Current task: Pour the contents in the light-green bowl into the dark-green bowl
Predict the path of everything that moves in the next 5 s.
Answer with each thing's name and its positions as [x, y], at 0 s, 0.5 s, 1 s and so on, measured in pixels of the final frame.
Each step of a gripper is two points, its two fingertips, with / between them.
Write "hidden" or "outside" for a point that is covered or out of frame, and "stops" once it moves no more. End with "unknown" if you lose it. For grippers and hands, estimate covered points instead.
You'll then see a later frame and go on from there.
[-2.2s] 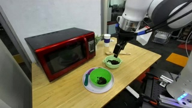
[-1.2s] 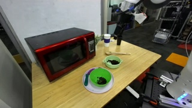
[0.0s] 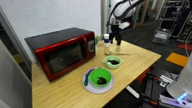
gripper: [116, 40]/[112, 43] [115, 41]/[111, 44] [115, 43]/[112, 46] [116, 48]/[113, 52] [117, 52]/[115, 57] [116, 54]/[114, 59] [115, 55]/[114, 59] [115, 57]/[114, 58] [114, 57]/[114, 58] [115, 58]/[115, 58] [116, 57]/[116, 58]

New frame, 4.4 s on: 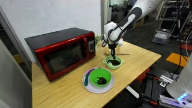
light-green bowl with handles: [113, 62] [113, 60] [113, 58] [112, 56] [111, 55] [110, 54] [110, 54] [110, 54] [109, 55] [108, 57] [107, 59]
pile of dark beans: [114, 63] [114, 61] [113, 59] [113, 57] [111, 55] [111, 55] [111, 55] [111, 55] [110, 56] [109, 58] [108, 60]
gripper: [114, 58]/[114, 58] [116, 58]/[116, 58] [116, 54]/[116, 55] [116, 52]/[116, 53] [115, 50]/[115, 51] [115, 50]/[114, 50] [115, 50]/[114, 50] [115, 50]/[114, 50] [115, 50]/[114, 50] [114, 51]/[114, 51] [112, 54]/[112, 55]

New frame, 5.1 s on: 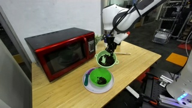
light-green bowl with handles: [107, 59] [107, 61] [107, 62] [104, 63] [104, 63] [105, 63] [106, 63] [107, 64] [108, 65] [109, 67] [109, 67]
pile of dark beans: [107, 61] [107, 62] [107, 64] [106, 65] [105, 66] [105, 66] [106, 67] [107, 67] [107, 69] [107, 72] [107, 72]
gripper: [112, 54]/[112, 55] [113, 55]/[112, 55] [114, 56]/[113, 56] [112, 55]/[111, 56] [111, 55]/[110, 56] [111, 56]/[111, 57] [111, 56]/[111, 57] [112, 55]/[111, 56] [111, 55]/[111, 56] [111, 59]/[111, 60] [110, 58]/[110, 59]

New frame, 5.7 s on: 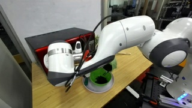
pile of dark beans: [107, 68] [107, 71] [103, 77] [102, 78] stops
gripper: [110, 53]/[110, 54] [110, 52]/[110, 53] [110, 53]/[110, 54] [110, 53]/[110, 54] [109, 51]/[109, 52] [109, 50]/[109, 52] [109, 50]/[109, 51] [108, 50]/[108, 51] [107, 48]/[107, 50] [104, 48]/[103, 50] [100, 48]/[100, 49]

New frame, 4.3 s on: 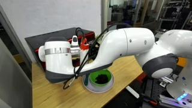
light-green bowl with handles: hidden hidden hidden [96, 61] [95, 61] [93, 61] [92, 64] [92, 67] [93, 68] [93, 67] [91, 63]
gripper: [106, 49]/[105, 50] [101, 48]/[101, 49] [99, 48]/[99, 50] [98, 50]/[98, 51] [96, 51]/[96, 52] [95, 51]/[95, 53] [94, 53]/[94, 55] [94, 57]/[94, 58] [95, 58]/[95, 59] [95, 58]/[95, 59] [94, 53]/[94, 55]

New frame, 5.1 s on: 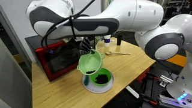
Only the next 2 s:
light-green bowl with handles: [91, 62] [89, 56] [88, 50] [88, 47] [89, 44]
gripper: [94, 52]/[93, 53] [92, 46]/[92, 47] [92, 40]/[92, 41] [93, 36]/[92, 37] [94, 35]/[93, 36]

